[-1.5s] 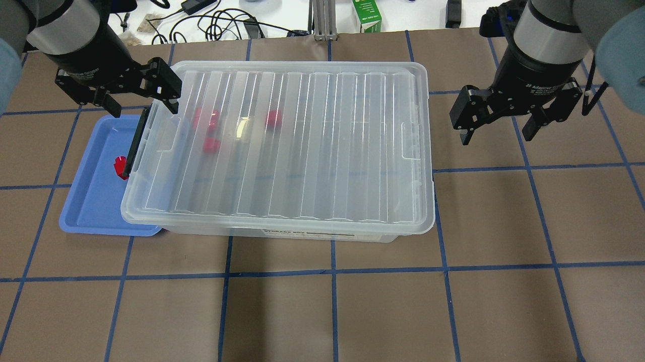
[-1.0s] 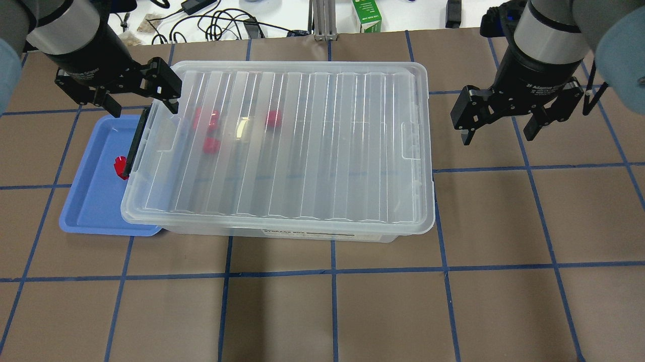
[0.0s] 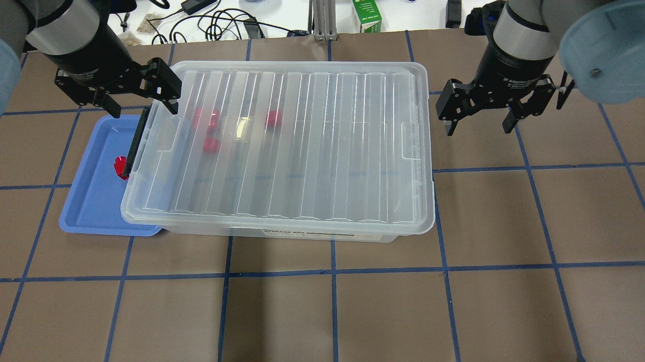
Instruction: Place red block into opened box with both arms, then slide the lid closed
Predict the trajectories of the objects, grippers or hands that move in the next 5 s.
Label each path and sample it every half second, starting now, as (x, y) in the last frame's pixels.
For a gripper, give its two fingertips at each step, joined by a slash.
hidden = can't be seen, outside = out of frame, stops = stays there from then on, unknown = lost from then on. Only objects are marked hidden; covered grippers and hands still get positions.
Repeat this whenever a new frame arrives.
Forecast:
clear plastic lid: (286, 148) (286, 148) (286, 148) (286, 148) (286, 148) (296, 147) (309, 146) (321, 145) (336, 144) (354, 144) (367, 144)
robot's left gripper: (122, 113)/(174, 109) (122, 113)/(174, 109) (122, 113)/(174, 109) (122, 114)/(174, 110) (122, 114)/(174, 110) (122, 114)/(174, 110) (122, 114)/(174, 110) (120, 114)/(172, 110) (92, 113)/(142, 105) (47, 127)/(93, 116) (40, 136)/(80, 124)
robot's right gripper: (451, 132)/(504, 130) (435, 132)/(483, 132) (427, 135)/(472, 135) (420, 136)/(463, 138) (420, 139)/(462, 141) (421, 140)/(463, 141) (431, 139)/(473, 138) (451, 134)/(492, 131) (466, 133)/(508, 129) (484, 132)/(525, 127) (496, 132)/(537, 125)

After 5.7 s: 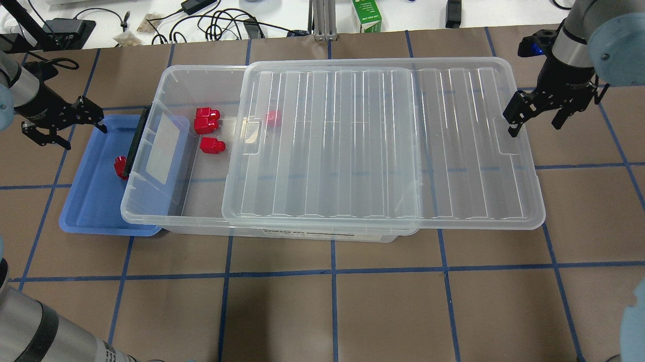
red block: (122, 167) (122, 167) (122, 167) (122, 167) (120, 166) (122, 156) (150, 144) (177, 133) (188, 152) (199, 171) (205, 183)
robot's left gripper: (71, 147)/(105, 132) (85, 158)/(116, 140) (91, 164)/(122, 146) (106, 177)/(134, 158) (116, 174)/(132, 164) (105, 157)/(116, 149) (118, 116)/(133, 110) (175, 137)/(190, 134) (191, 161)/(205, 158) (199, 173)/(212, 171) (203, 183)/(216, 182)
robot's right gripper: (513, 133)/(554, 126) (515, 132)/(556, 125) (519, 122)/(562, 115) (538, 108)/(591, 103) (550, 106)/(607, 102) (557, 107)/(617, 102) (557, 108)/(617, 104) (563, 108)/(624, 103) (565, 112)/(627, 107) stops

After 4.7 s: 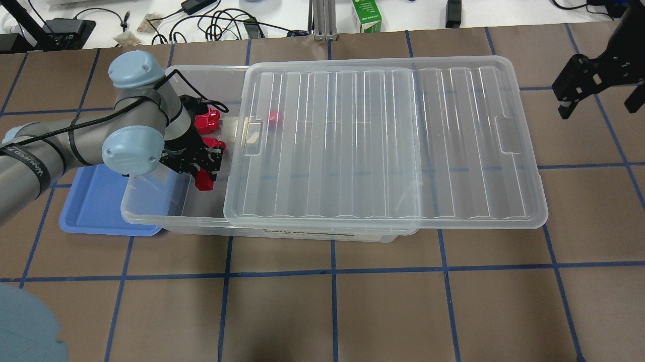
clear plastic lid: (388, 144) (388, 144) (388, 144) (388, 144) (388, 144) (388, 144) (388, 144) (388, 144) (388, 144) (370, 144) (348, 144)
red block: (204, 179) (206, 186) (210, 191) stops
robot's left gripper: (201, 178)/(214, 177) (205, 186)/(218, 185) (207, 190)/(220, 190) (189, 176)/(223, 174) (165, 146)/(206, 143) (134, 112)/(184, 112) (131, 110)/(183, 107) (128, 112)/(181, 108) (121, 106)/(175, 101) (116, 107)/(170, 100) (105, 111)/(161, 105)
robot's right gripper: (564, 114)/(626, 109) (564, 115)/(626, 110) (563, 122)/(624, 116) (562, 124)/(623, 118) (563, 123)/(623, 117) (555, 132)/(610, 130) (546, 149)/(596, 148) (541, 151)/(590, 150) (536, 152)/(584, 152) (520, 147)/(567, 145) (490, 144)/(535, 143)

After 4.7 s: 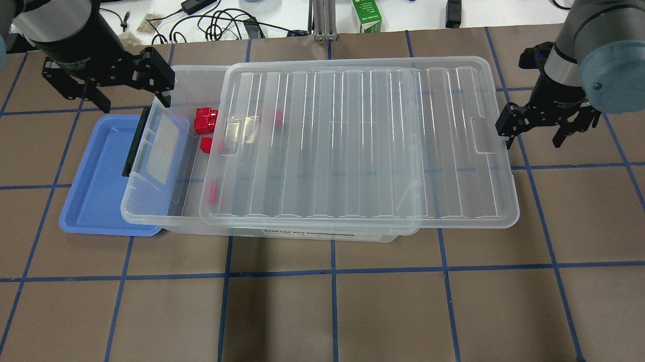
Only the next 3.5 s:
clear plastic lid: (362, 144) (338, 145) (315, 145) (302, 146) (299, 147) stops
robot's right gripper: (508, 146)/(554, 144) (478, 144)/(523, 143) (455, 143)/(499, 143) (447, 145)/(491, 144) (442, 146)/(485, 145) (445, 130)/(491, 130) (467, 114)/(522, 114) (473, 123)/(532, 123)

